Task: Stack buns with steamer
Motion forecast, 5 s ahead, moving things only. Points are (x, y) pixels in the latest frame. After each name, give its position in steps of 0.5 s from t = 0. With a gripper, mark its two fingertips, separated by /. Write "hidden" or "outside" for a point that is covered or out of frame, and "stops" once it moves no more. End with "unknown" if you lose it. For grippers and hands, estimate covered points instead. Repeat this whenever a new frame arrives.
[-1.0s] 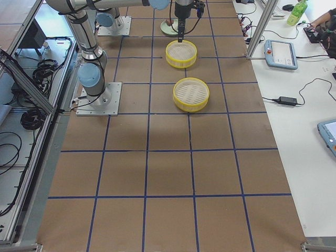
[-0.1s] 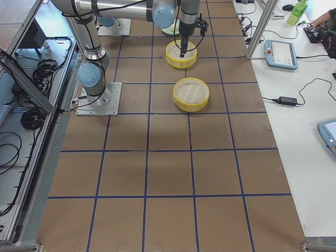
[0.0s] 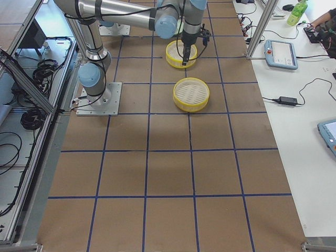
yellow steamer tray: (191, 94) (191, 94) (191, 94) (191, 94) (191, 94) (192, 94) (194, 92) (195, 85) (196, 77) (195, 57) (189, 48)
white bun: hidden hidden (178, 26) (180, 25) (182, 24) (183, 29) (183, 40) hidden hidden hidden hidden
robot's left gripper: outside/(173, 5) (175, 13)/(176, 20) (174, 24)/(175, 31) (174, 27)/(174, 30) (180, 23)/(181, 24) (182, 33)/(183, 34) (181, 42)/(184, 44) (179, 39)/(187, 42) (181, 33)/(187, 38) (177, 20)/(177, 28) (173, 15)/(171, 24)
robot's right gripper: (185, 54)/(184, 65) (193, 82)/(194, 94) (192, 99)/(192, 110) (190, 104)/(190, 112) (190, 107)/(190, 108) (194, 106)/(194, 107) (196, 103)/(196, 104) (196, 96)/(196, 97) (196, 87)/(196, 88) (192, 62)/(192, 63) (182, 52)/(182, 53)

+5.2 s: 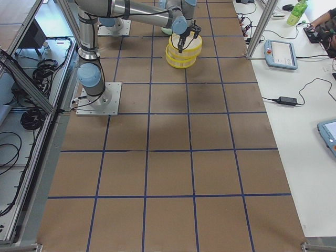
robot's left gripper: (173, 15)/(170, 24) (172, 18)/(169, 26) (171, 23)/(171, 25) (174, 24)/(174, 25) (177, 27)/(178, 27) (183, 23)/(184, 23) (184, 29)/(185, 29) (178, 31)/(188, 32) (178, 30)/(189, 31) (178, 30)/(188, 31) (180, 22)/(184, 27)
robot's right gripper: (180, 53)/(180, 53) (179, 54)/(178, 54) (178, 53)/(177, 53) (178, 53)/(178, 54) (179, 53)/(178, 55) (186, 45)/(184, 54) (178, 30)/(177, 40) stops

